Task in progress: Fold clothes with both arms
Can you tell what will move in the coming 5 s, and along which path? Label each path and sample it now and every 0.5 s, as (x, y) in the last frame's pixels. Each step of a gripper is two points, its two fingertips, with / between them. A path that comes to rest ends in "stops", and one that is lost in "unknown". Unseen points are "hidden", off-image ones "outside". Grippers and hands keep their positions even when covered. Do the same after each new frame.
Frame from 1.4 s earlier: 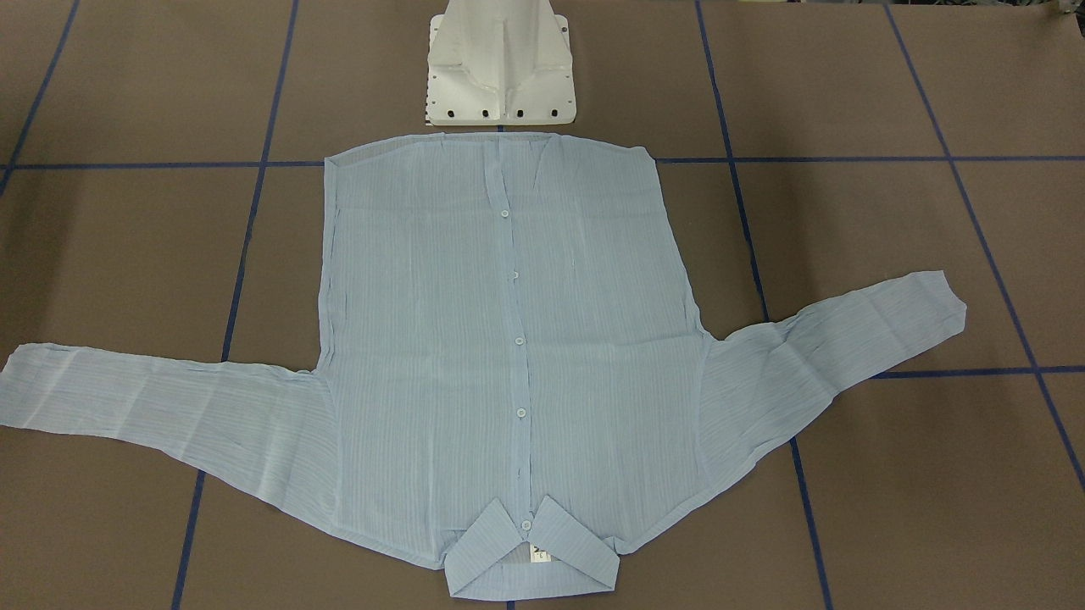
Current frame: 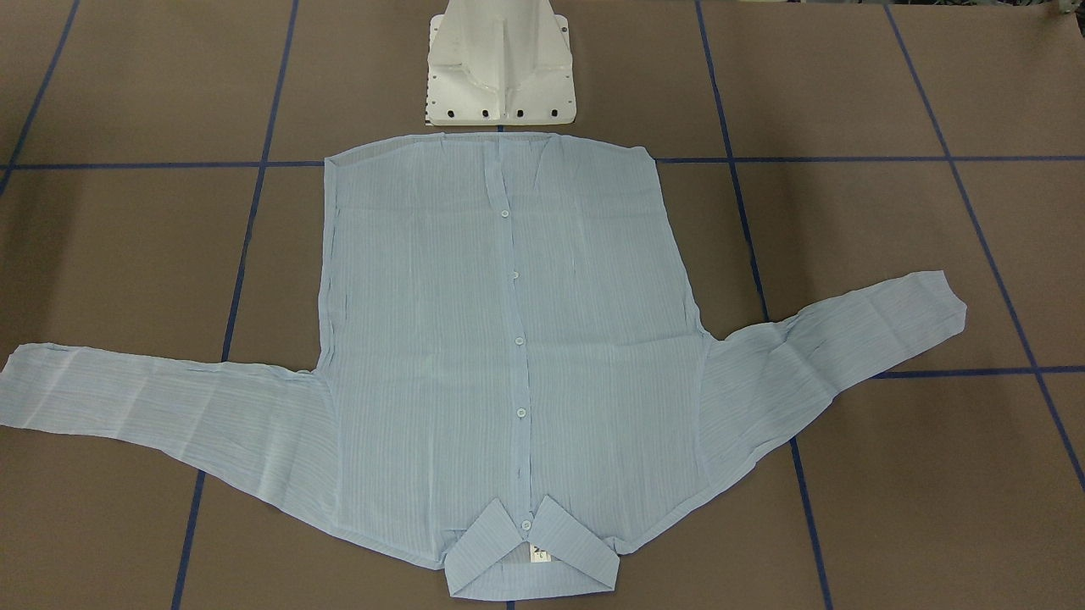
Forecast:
robot's right gripper: outside outside outside outside outside outside (20, 353)/outside (28, 357)/outside (39, 357)/outside stops

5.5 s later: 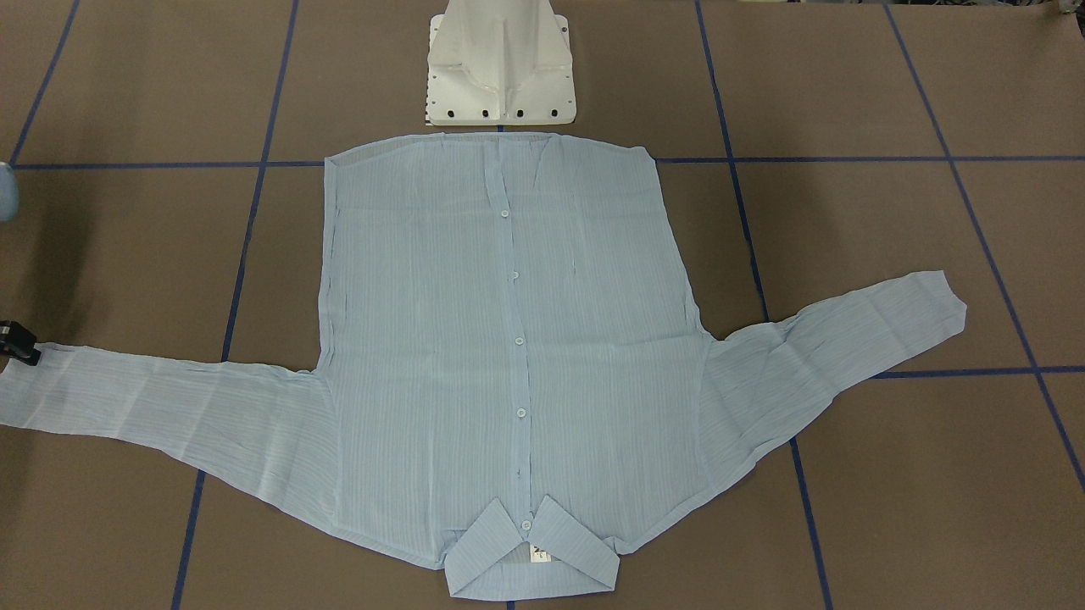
light blue button-up shirt: (500, 363) (500, 363) (500, 363) (500, 363) (499, 363) (499, 363) (512, 363) (529, 363) (543, 362) stops
robot's right gripper: (34, 359)/outside (33, 359)/outside (30, 358)/outside (23, 358)/(11, 358) (11, 361)/(9, 361) (19, 351)/(18, 352) (114, 332)/(113, 332) (278, 305)/(276, 305) (448, 308)/(446, 308) (524, 350)/(523, 350) (554, 368)/(553, 368)

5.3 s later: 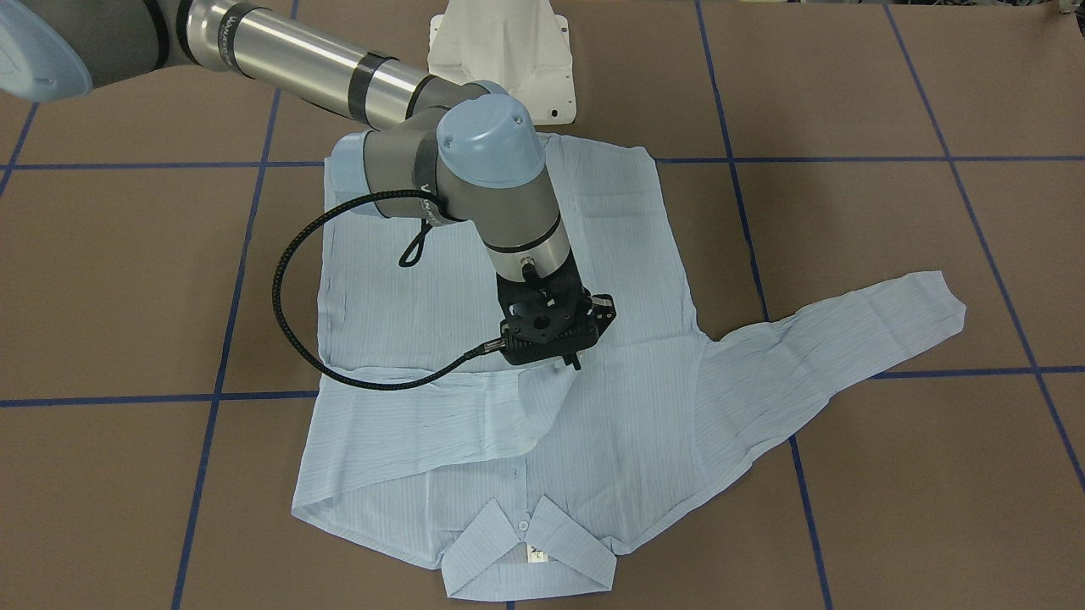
robot's left gripper: outside outside outside outside outside outside/(1074, 225) (1081, 248)/(1029, 248) (1000, 264)/(958, 268) (977, 271)/(937, 278) (970, 274)/(930, 283) (961, 275)/(927, 282)
robot's right gripper: (572, 368)/(570, 368) (584, 355)/(583, 356) (652, 330)/(628, 338) (675, 316)/(613, 337) (629, 320)/(558, 334) (493, 295)/(414, 308) (383, 263)/(303, 280) stops

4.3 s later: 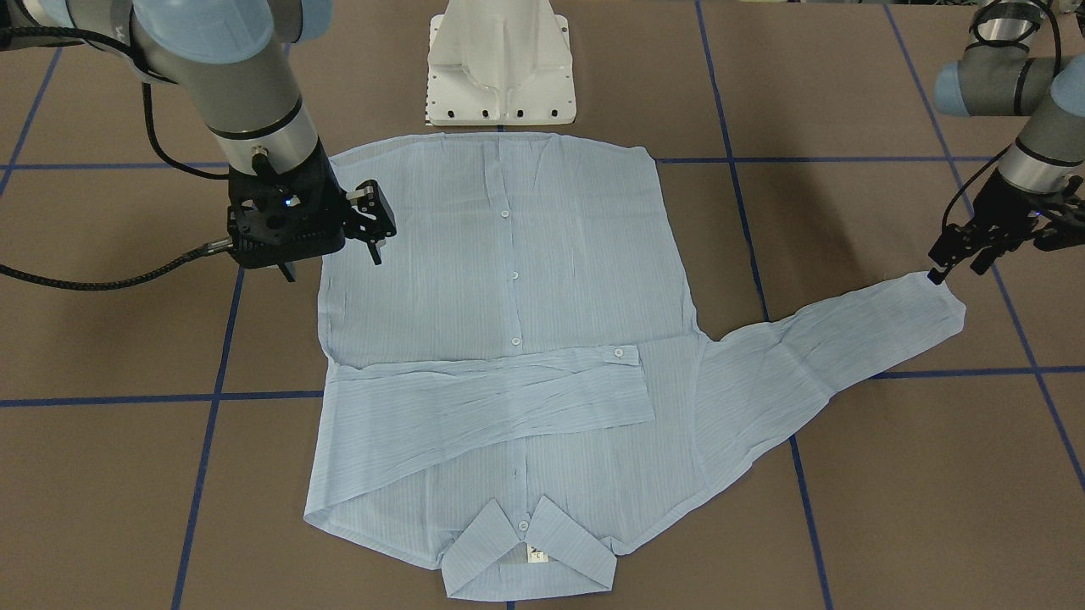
light blue button-up shirt: (554, 361) (554, 361) (554, 361) (554, 361) (554, 361) (554, 361) (553, 361) (550, 361) (538, 361) (523, 361) (513, 361)
robot's left gripper: (973, 274)/(932, 282) (964, 275)/(928, 283) (954, 275)/(924, 281) (947, 273)/(917, 279) (942, 274)/(921, 279) (933, 269)/(933, 269) (919, 263)/(918, 263) (882, 285)/(882, 285) (773, 314)/(773, 314) (582, 341)/(582, 341) (511, 323)/(510, 323)
robot's right gripper: (374, 261)/(296, 276) (377, 259)/(300, 275) (376, 260)/(299, 275) (375, 260)/(298, 276) (376, 259)/(299, 275) (374, 259)/(297, 275) (365, 259)/(288, 274) (322, 249)/(246, 261) (272, 225)/(196, 236) (253, 223)/(178, 232) (252, 226)/(177, 234)

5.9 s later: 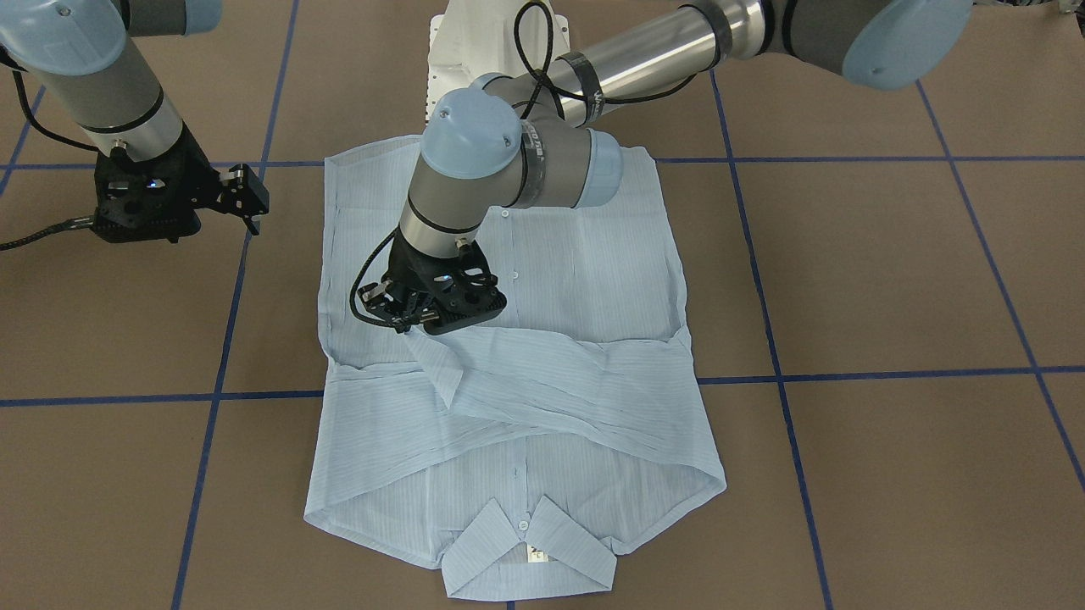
robot's left gripper: (399, 328)/(398, 328) (431, 325)/(385, 330) (483, 319)/(432, 325) (589, 249)/(531, 253) (635, 208)/(576, 210) stops
robot's right gripper: (254, 231)/(179, 238) (254, 232)/(179, 239) (254, 227)/(179, 233) (303, 208)/(237, 212) (344, 163)/(285, 165) (343, 159)/(287, 159) (356, 170)/(303, 172) (356, 164)/(308, 166) (356, 159)/(309, 161) (352, 164)/(306, 164) (346, 165)/(315, 165)

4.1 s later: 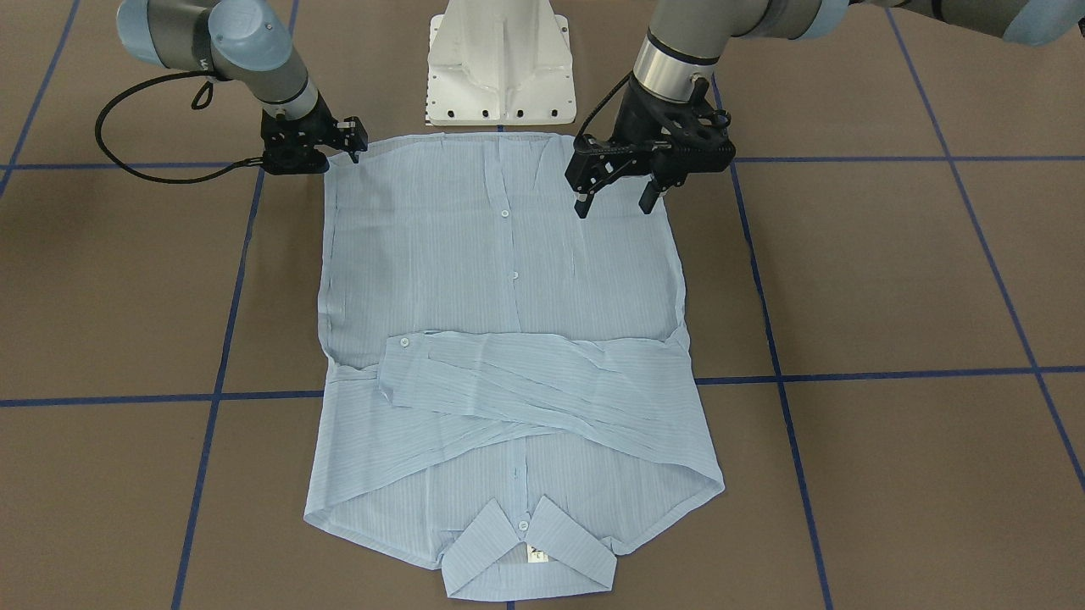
robot's right gripper: (355, 160)/(307, 162) (351, 164)/(307, 165) (343, 164)/(319, 164) (335, 162)/(326, 162) (335, 162)/(323, 162) (333, 165)/(321, 165) (337, 167)/(314, 167) (336, 169)/(314, 169) stops

